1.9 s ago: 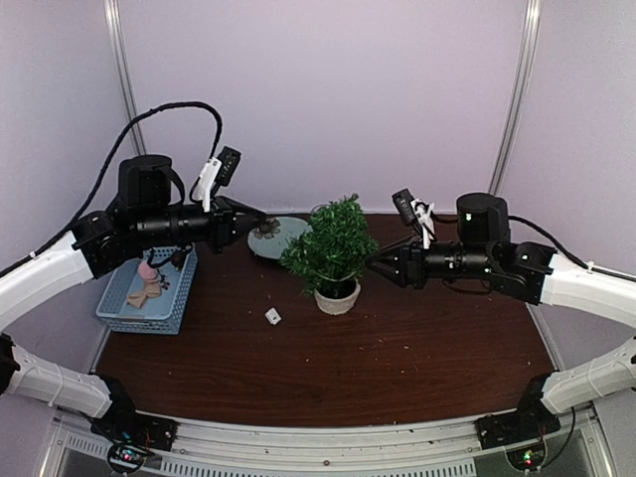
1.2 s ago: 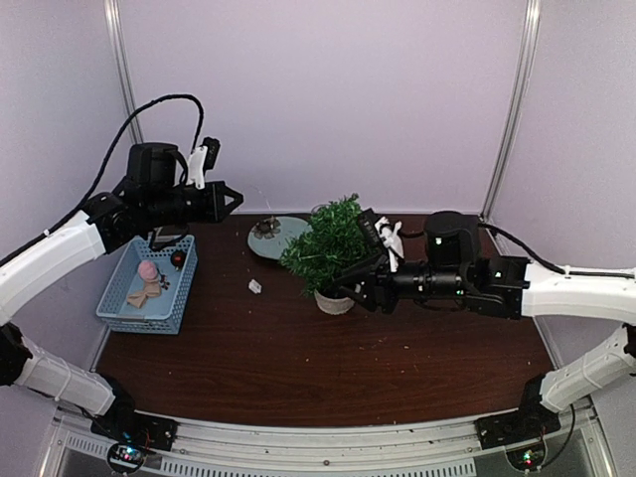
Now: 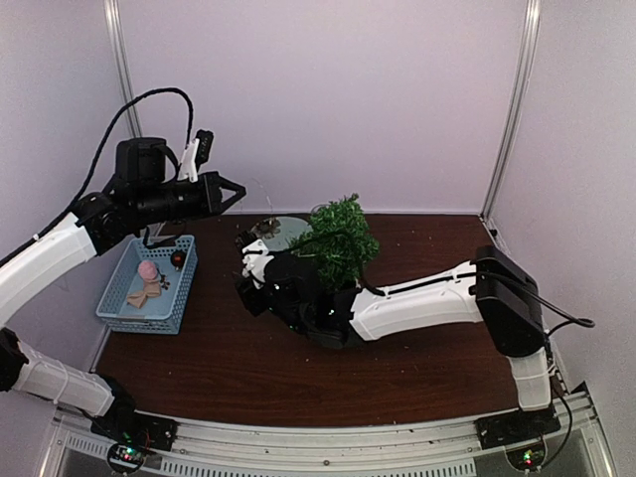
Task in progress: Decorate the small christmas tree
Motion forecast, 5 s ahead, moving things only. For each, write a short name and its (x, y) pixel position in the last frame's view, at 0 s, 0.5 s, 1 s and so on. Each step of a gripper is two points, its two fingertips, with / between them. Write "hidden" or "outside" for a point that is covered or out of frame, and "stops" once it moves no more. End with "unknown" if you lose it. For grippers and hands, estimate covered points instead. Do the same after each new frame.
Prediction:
wire string lights with white battery box: (290, 233) (291, 233) (294, 233) (300, 233) (309, 235) (316, 237) (318, 238) (319, 227) (321, 223) (322, 219) (324, 216)
robot's left gripper: (244, 192)/(244, 192) (244, 191)/(244, 191) (239, 194)/(239, 194) (248, 205)/(248, 205) (259, 209)/(259, 209) (256, 199)/(266, 198) (245, 234)/(257, 235) (267, 236)/(277, 239) (287, 221)/(293, 223) (289, 220)/(289, 220) (286, 208)/(286, 208)
robot's right gripper: (236, 275)/(257, 261) (242, 258)/(252, 252) (261, 258)/(261, 258) (292, 228)/(292, 228) (313, 221)/(313, 221) (324, 211)/(324, 211) (326, 198)/(326, 198) (321, 178)/(321, 178) (320, 171)/(320, 171) (340, 154)/(340, 154) (356, 154)/(356, 154)

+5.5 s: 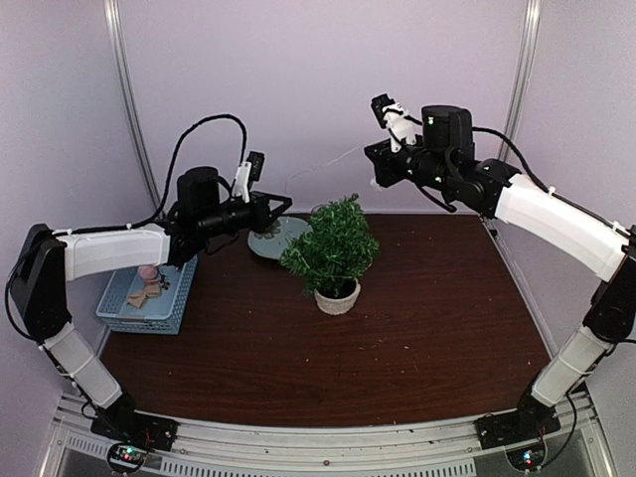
wire string lights with white battery box: (327, 214) (336, 223) (340, 237) (340, 246) (339, 252) (337, 254) (334, 255) (333, 254) (330, 255) stops
robot's left gripper: (290, 202)/(290, 202) (301, 209)/(301, 209) (303, 219)/(303, 219) (303, 223)/(303, 223) (303, 223)/(303, 223) (303, 224)/(303, 224) (303, 224)/(303, 224) (302, 224)/(302, 224) (302, 224)/(302, 224) (297, 225)/(302, 226) (275, 210)/(291, 212)
robot's right gripper: (369, 150)/(369, 150) (392, 172)/(392, 172) (399, 214)/(399, 214) (391, 247)/(391, 247) (383, 264)/(383, 264) (377, 268)/(377, 268) (377, 267)/(377, 267) (378, 257)/(378, 257) (363, 280)/(364, 280) (363, 272)/(375, 271) (376, 264)/(393, 262)

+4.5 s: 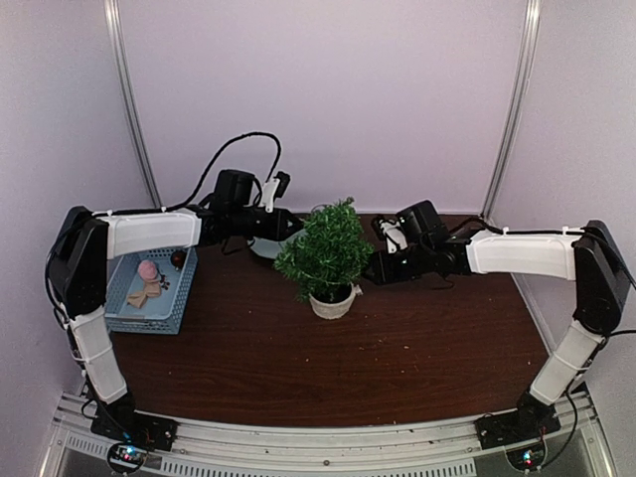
pink pom-pom ornament: (147, 270) (147, 270) (147, 270) (147, 270) (147, 270) (147, 270) (148, 270) (149, 265) (164, 232) (248, 208) (318, 226)
robot's left gripper: (298, 225)/(302, 226) (278, 211)/(293, 212) (197, 219)/(223, 216) (138, 269)/(160, 257) (137, 268)/(150, 261) (141, 260)/(154, 255) (142, 263)/(151, 261) (148, 261)/(148, 261) (158, 219)/(158, 219) (247, 191)/(247, 191) (341, 223)/(341, 223)
robot's right gripper: (363, 273)/(374, 272) (375, 264)/(392, 263) (395, 249)/(425, 245) (415, 233)/(447, 230) (414, 228)/(444, 225) (412, 228)/(440, 224) (412, 228)/(439, 224) (414, 226)/(441, 221) (408, 228)/(431, 224) (385, 239)/(399, 233) (356, 249)/(368, 237)

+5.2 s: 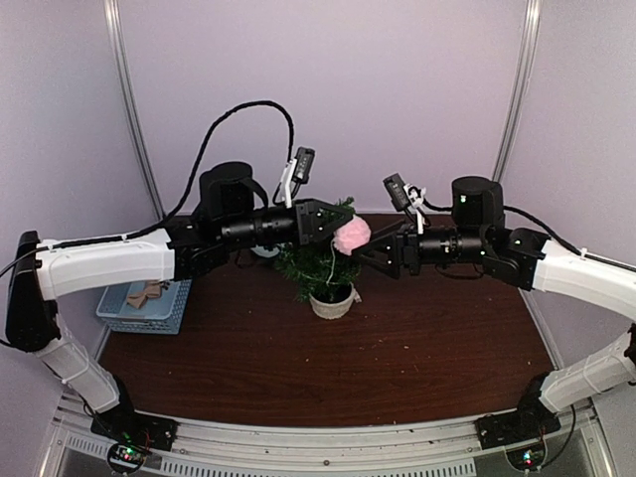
pink pom-pom ornament: (351, 235) (357, 235) (365, 234) (373, 233) (363, 240) (360, 241) (360, 238) (359, 238) (353, 234) (333, 225) (319, 227)
robot's left gripper: (351, 216)/(351, 216) (359, 217)/(359, 217) (351, 214)/(361, 216) (299, 240)/(308, 251) (326, 286)/(332, 298) (334, 282)/(340, 295) (332, 288)/(341, 310) (331, 282)/(338, 296) (319, 287)/(319, 287) (269, 252)/(269, 252) (254, 245)/(254, 245)
robot's right gripper: (352, 255)/(363, 243) (356, 252)/(360, 248) (363, 245)/(364, 245) (374, 244)/(375, 244) (359, 258)/(360, 258) (358, 260)/(358, 260) (358, 255)/(358, 254) (356, 256)/(356, 256) (355, 249)/(356, 249) (332, 241)/(333, 240) (319, 240)/(320, 239)

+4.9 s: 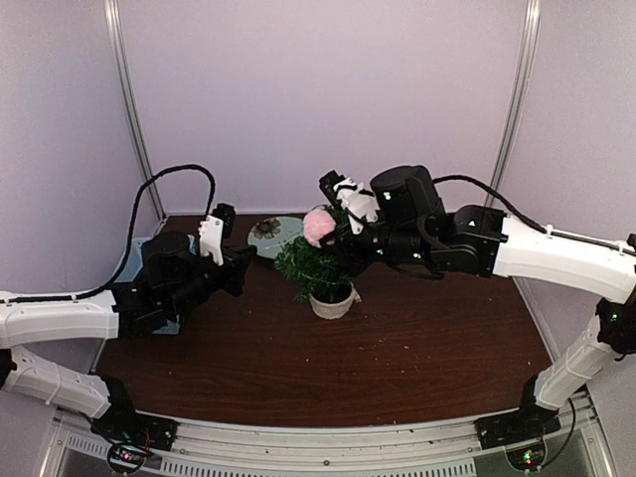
pink pom-pom ornament: (320, 228) (317, 223) (314, 218) (311, 214) (311, 214) (311, 214) (312, 214) (313, 216) (320, 224) (324, 228) (326, 230)
robot's left gripper: (254, 249)/(254, 249) (259, 246)/(261, 246) (263, 266)/(272, 279) (297, 273)/(306, 289) (293, 262)/(303, 275) (285, 265)/(295, 279) (295, 259)/(302, 268) (294, 260)/(294, 260) (283, 245)/(283, 245) (288, 252)/(288, 252) (295, 265)/(295, 265)
robot's right gripper: (323, 242)/(324, 241) (313, 240)/(314, 239) (317, 228)/(319, 227) (315, 229)/(316, 228) (316, 229)/(317, 228) (315, 230)/(317, 229) (315, 230)/(317, 229) (317, 230)/(318, 230) (326, 237)/(327, 237) (331, 240)/(332, 240) (332, 247)/(334, 246)

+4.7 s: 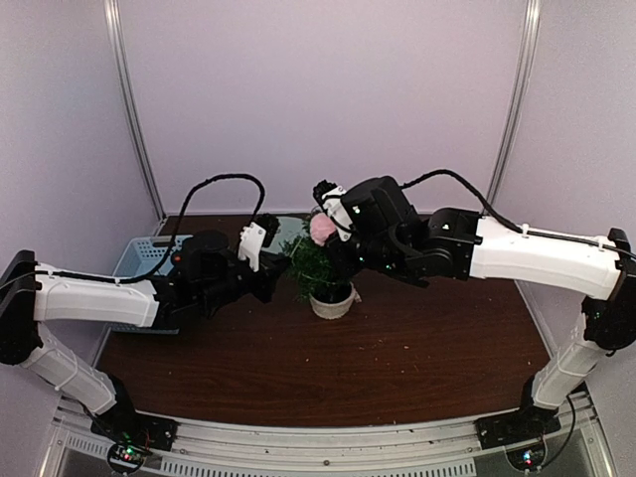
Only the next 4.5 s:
pink pom-pom ornament: (324, 230) (329, 231) (331, 234) (334, 241) (340, 243) (347, 239) (349, 234) (335, 234) (323, 238) (322, 244)
robot's left gripper: (289, 261)/(289, 261) (297, 265)/(297, 265) (298, 264)/(298, 265) (308, 272)/(308, 272) (313, 265)/(313, 265) (305, 260)/(305, 260) (296, 252)/(296, 252) (284, 252)/(284, 252) (279, 254)/(279, 254) (290, 272)/(290, 272)
robot's right gripper: (331, 242)/(332, 241) (334, 248)/(335, 247) (338, 246)/(340, 245) (342, 256)/(343, 255) (347, 256)/(348, 256) (353, 252)/(354, 251) (354, 250)/(355, 250) (336, 243)/(337, 242) (331, 251)/(332, 250) (330, 256)/(332, 255)

